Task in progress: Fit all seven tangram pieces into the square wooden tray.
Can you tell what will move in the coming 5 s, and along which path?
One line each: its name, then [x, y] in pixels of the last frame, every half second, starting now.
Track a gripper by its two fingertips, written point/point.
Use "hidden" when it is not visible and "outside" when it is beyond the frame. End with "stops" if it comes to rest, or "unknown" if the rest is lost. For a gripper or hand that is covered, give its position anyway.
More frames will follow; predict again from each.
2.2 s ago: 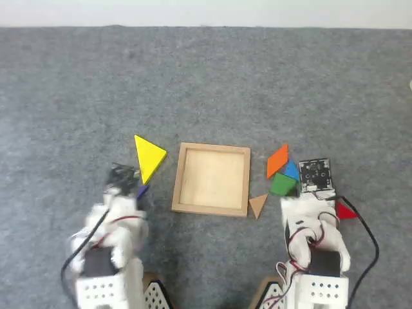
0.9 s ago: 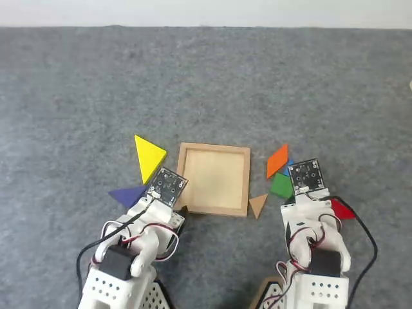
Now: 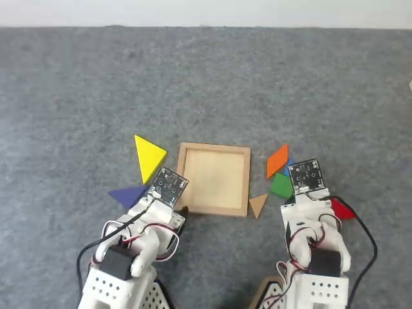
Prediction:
large red triangle: [326, 211] [326, 211] [326, 211] [326, 211] [326, 211] [326, 211] [326, 211] [326, 211] [334, 188] [334, 190] [334, 193]
right gripper: [300, 191]/[307, 190] [299, 192]/[307, 190] [299, 194]/[306, 192] [310, 191]/[319, 189] [325, 186]/[340, 188] [325, 196]/[346, 205] [321, 199]/[346, 206] [317, 199]/[344, 203] [325, 173]/[348, 180] [325, 175]/[349, 184] [326, 178]/[349, 189]

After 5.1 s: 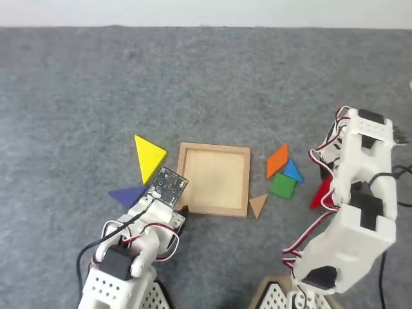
large red triangle: [333, 193] [333, 193] [335, 192] [335, 192] [337, 188] [342, 179] [345, 177] [346, 177] [346, 177] [349, 175] [353, 173]
right gripper: [326, 178]/[350, 190] [324, 179]/[348, 190] [329, 178]/[351, 191] [329, 178]/[351, 191] [330, 176]/[352, 187] [331, 171]/[353, 176] [337, 162]/[360, 174] [340, 160]/[362, 176] [339, 162]/[360, 177] [344, 162]/[364, 177] [351, 160]/[369, 177]

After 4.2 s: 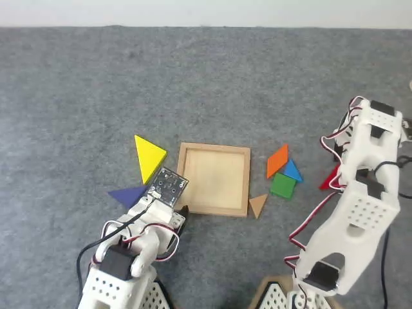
large red triangle: [346, 177] [351, 174] [355, 172] [359, 169] [359, 169] [359, 169] [359, 169] [359, 169] [359, 169] [359, 169] [357, 164]
left gripper: [164, 196]/[171, 200] [164, 196]/[171, 200] [164, 196]/[171, 200] [163, 195]/[170, 199] [158, 194]/[165, 197] [153, 192]/[160, 194] [147, 191]/[154, 192] stops
right gripper: [339, 163]/[360, 177] [346, 161]/[366, 177] [354, 159]/[372, 177] [360, 157]/[377, 173] [365, 152]/[380, 158] [370, 148]/[383, 143] [375, 161]/[384, 149] [367, 176]/[373, 159] [365, 177]/[372, 160] [364, 175]/[372, 160] [360, 163]/[369, 153]

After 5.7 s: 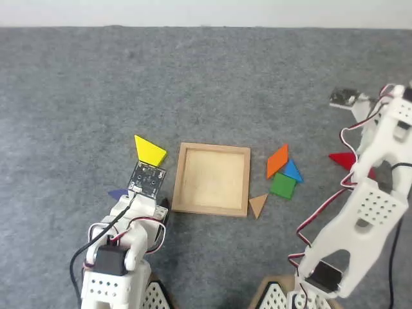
large red triangle: [356, 162] [356, 162] [354, 161] [346, 160] [345, 162] [345, 162] [345, 162] [346, 161] [339, 154] [327, 144] [295, 147]
left gripper: [147, 191]/[154, 192] [147, 191]/[154, 192] [147, 191]/[154, 192] [147, 191]/[154, 192] [147, 191]/[154, 192] [147, 191]/[154, 192] [147, 191]/[154, 192] [147, 191]/[154, 192] [147, 190]/[154, 192] [146, 190]/[153, 192] [133, 186]/[140, 186]
right gripper: [360, 162]/[370, 149] [357, 169]/[366, 152] [357, 166]/[366, 151] [355, 159]/[364, 147] [351, 160]/[359, 146] [348, 166]/[355, 150] [346, 170]/[353, 152] [346, 168]/[354, 151] [340, 161]/[348, 144] [330, 151]/[337, 134] [291, 143]/[303, 132]

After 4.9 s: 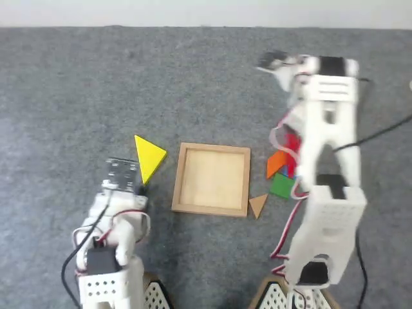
large red triangle: [295, 147] [295, 147] [296, 147] [297, 147] [293, 152] [291, 151] [291, 150] [290, 149] [290, 148] [264, 161] [237, 175]
orange parallelogram: [277, 161] [277, 161] [277, 162] [276, 162] [276, 162] [276, 163] [275, 165] [274, 168] stops
left gripper: [133, 186]/[141, 186] [130, 186]/[137, 185] [126, 185]/[134, 184] [122, 185]/[130, 183] stops
right gripper: [292, 144]/[303, 131] [291, 143]/[304, 135] [290, 142]/[305, 138] [289, 142]/[306, 142] [284, 149]/[302, 148] [282, 149]/[300, 147] [282, 148]/[300, 147] [282, 147]/[300, 146] [281, 147]/[299, 146] [256, 162]/[272, 158] [230, 177]/[245, 169]

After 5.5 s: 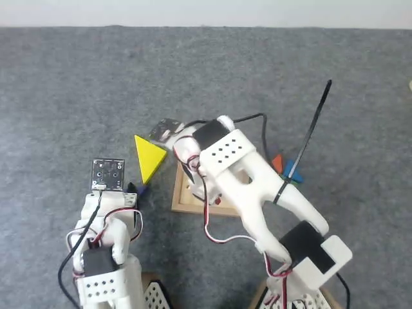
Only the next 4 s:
large red triangle: [211, 188] [201, 196] [198, 194] [199, 191] [200, 188] [200, 187] [200, 186] [201, 178] [206, 167]
square wooden tray: [212, 180] [212, 180] [212, 180] [212, 180] [212, 180] [212, 180] [212, 180] [212, 175] [213, 168]
right gripper: [204, 192]/[218, 181] [199, 201]/[207, 185] [198, 199]/[203, 181] [198, 196]/[204, 178] [200, 188]/[207, 171] [202, 185]/[212, 170] [200, 188]/[212, 175] [200, 182]/[212, 169] [206, 169]/[217, 156]

